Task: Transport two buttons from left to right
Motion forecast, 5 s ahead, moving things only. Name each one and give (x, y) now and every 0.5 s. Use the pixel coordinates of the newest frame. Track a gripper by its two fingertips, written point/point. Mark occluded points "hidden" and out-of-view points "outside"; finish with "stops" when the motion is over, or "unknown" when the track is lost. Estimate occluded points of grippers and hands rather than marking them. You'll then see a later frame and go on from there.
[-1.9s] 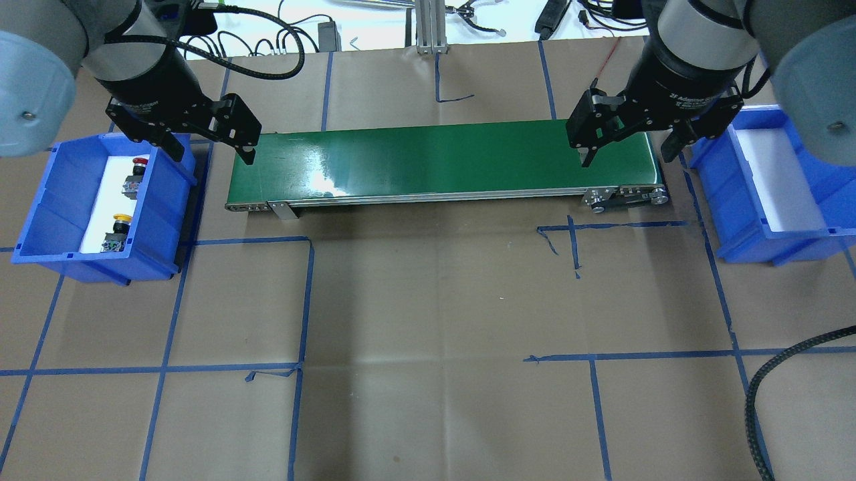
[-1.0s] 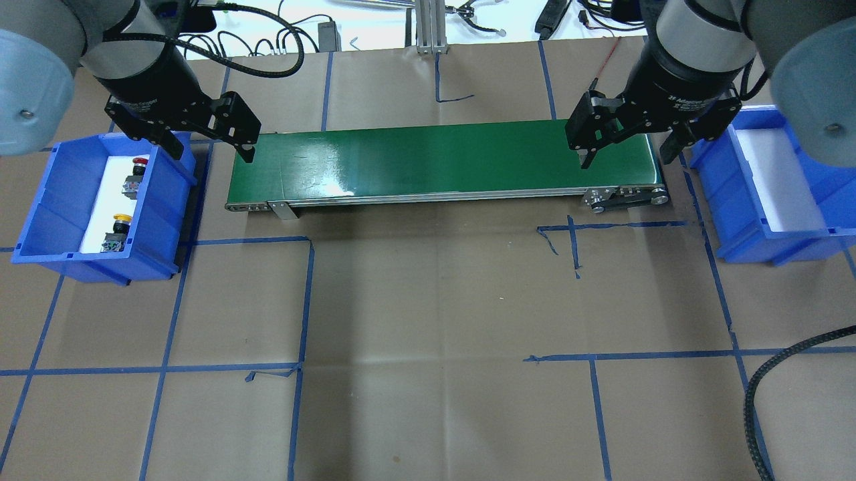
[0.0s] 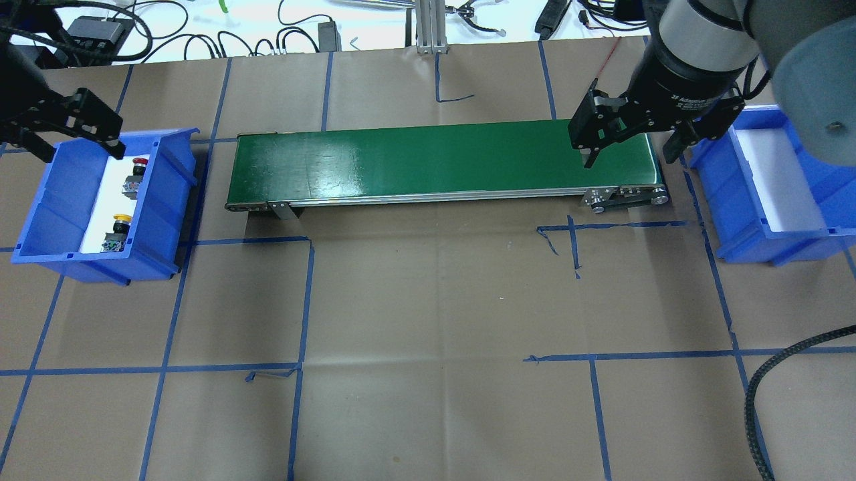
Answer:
yellow push button: (116, 234) (116, 234) (116, 234) (116, 234) (116, 234) (116, 234) (116, 234) (116, 234) (116, 233) (102, 222) (56, 193)
robot's left gripper: (56, 157)/(122, 154) outside/(28, 194) outside/(17, 210) (4, 202)/(58, 203) (41, 207)/(90, 209) (67, 220)/(112, 222) (88, 236)/(132, 238) (95, 242)/(139, 243) (101, 243)/(137, 244) (104, 237)/(123, 238) (51, 205)/(73, 204)

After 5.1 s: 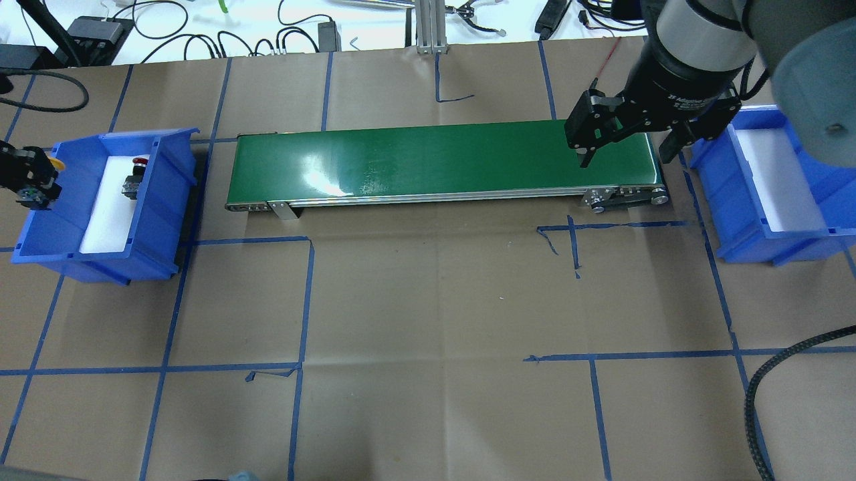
yellow push button: (40, 183) (82, 128) (166, 124) (245, 132) (262, 153) (271, 162) (283, 163) (296, 161) (308, 161) (320, 159) (331, 159)
robot's left gripper: (33, 193)/(56, 193) (62, 135)/(87, 134) (183, 112)/(207, 111) (240, 142)/(261, 142) (258, 164)/(278, 163) (263, 170)/(282, 169) (239, 147)/(284, 145) (198, 109)/(253, 107) (145, 98)/(203, 95) (45, 115)/(101, 114) (35, 136)/(87, 137)
robot's right gripper: (583, 160)/(658, 158) (583, 161)/(657, 158) (583, 161)/(657, 158) (583, 162)/(657, 159) (583, 163)/(657, 160) (583, 163)/(657, 160) (583, 163)/(657, 160) (583, 163)/(657, 160) (583, 163)/(657, 160) (582, 160)/(655, 158) (574, 148)/(643, 146)

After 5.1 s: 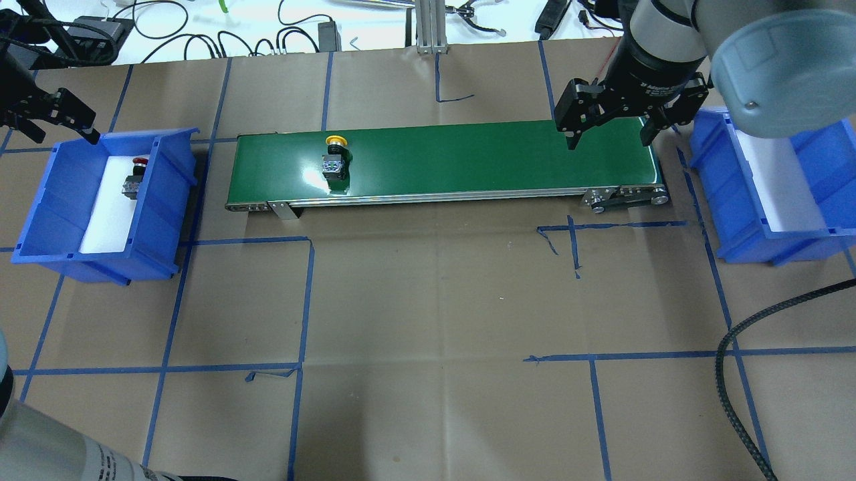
yellow push button: (334, 159) (348, 158) (360, 157) (373, 156) (386, 155) (398, 154) (410, 154) (423, 153) (435, 152) (448, 152) (460, 151)
red push button: (135, 178) (135, 178) (135, 178) (135, 178) (135, 178) (130, 172) (110, 160) (89, 137) (133, 118) (243, 118) (276, 134)
robot's left gripper: (43, 139)/(94, 140) (67, 143)/(114, 144) (96, 160)/(140, 160) (111, 174)/(153, 174) (119, 179)/(154, 179) (127, 177)/(145, 177) (105, 161)/(125, 160) (57, 134)/(80, 133) (132, 113)/(156, 112) (237, 118)/(260, 117) (268, 134)/(289, 133)
robot's right gripper: (572, 144)/(639, 141) (563, 128)/(627, 127) (556, 120)/(617, 118) (550, 125)/(608, 123) (541, 130)/(596, 129) (539, 125)/(593, 123) (536, 129)/(588, 128) (533, 132)/(585, 131) (531, 133)/(583, 132) stops

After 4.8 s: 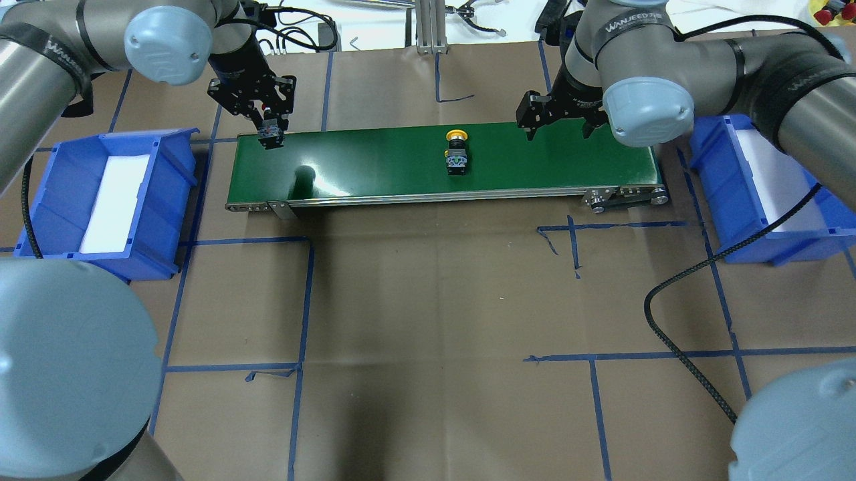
yellow push button: (456, 151) (468, 151) (481, 150) (494, 149) (506, 149) (519, 148) (531, 148) (543, 148) (555, 148) (568, 147) (624, 136)
red push button: (272, 127) (286, 149) (290, 157) (297, 160) (309, 160) (320, 160) (332, 160) (344, 159) (356, 158) (368, 158) (380, 156)
robot's left gripper: (262, 127)/(283, 126) (280, 150)/(300, 149) (283, 157)/(302, 156) (283, 160)/(304, 159) (248, 131)/(297, 130) (209, 109)/(267, 107) (189, 155)/(253, 154) stops
robot's right gripper: (531, 135)/(582, 134) (530, 140)/(580, 139) (531, 145)/(581, 145) (519, 141)/(568, 145) (519, 139)/(567, 147) (522, 142)/(569, 150) (521, 145)/(568, 154) (523, 152)/(569, 159) (534, 158)/(578, 164) (553, 160)/(574, 163) (590, 145)/(612, 147)

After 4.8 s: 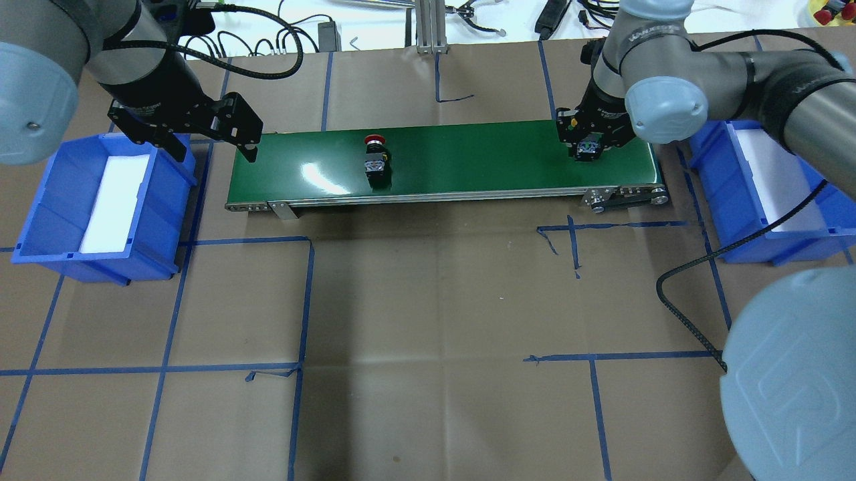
yellow push button: (587, 140) (702, 126) (805, 129) (817, 159) (799, 189) (786, 206) (779, 211) stops
red push button: (376, 156) (387, 155) (397, 155) (409, 154) (422, 154) (435, 153) (446, 152) (458, 152) (469, 152) (482, 151) (493, 151)
robot's right gripper: (572, 153)/(593, 155) (665, 131)/(690, 132) (799, 148)/(826, 148) (808, 179)/(831, 178) (790, 208)/(812, 208) (774, 227)/(795, 226) (761, 224)/(803, 223) (775, 192)/(826, 188) (773, 118)/(833, 113) (692, 78)/(750, 81) (620, 83)/(676, 83)

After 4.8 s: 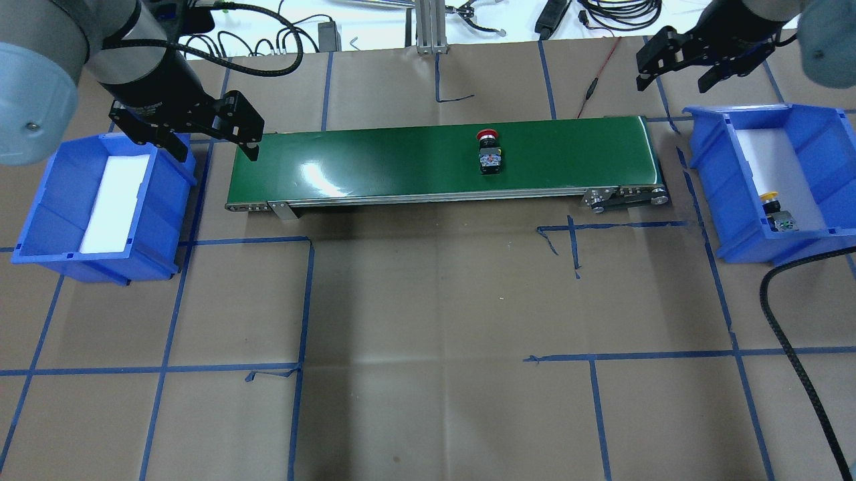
red push button: (490, 151) (501, 150) (513, 149) (526, 149) (538, 148) (551, 148) (565, 148) (576, 148) (590, 144) (647, 128) (746, 112)
robot's right gripper: (641, 84)/(698, 87) (590, 83)/(644, 78) (570, 108)/(621, 104) (560, 128)/(609, 126) (554, 132)/(603, 133) (552, 138)/(601, 139) (550, 146)/(597, 147) (551, 156)/(595, 157) (574, 159)/(595, 159) (619, 140)/(642, 140) (735, 123)/(760, 120)

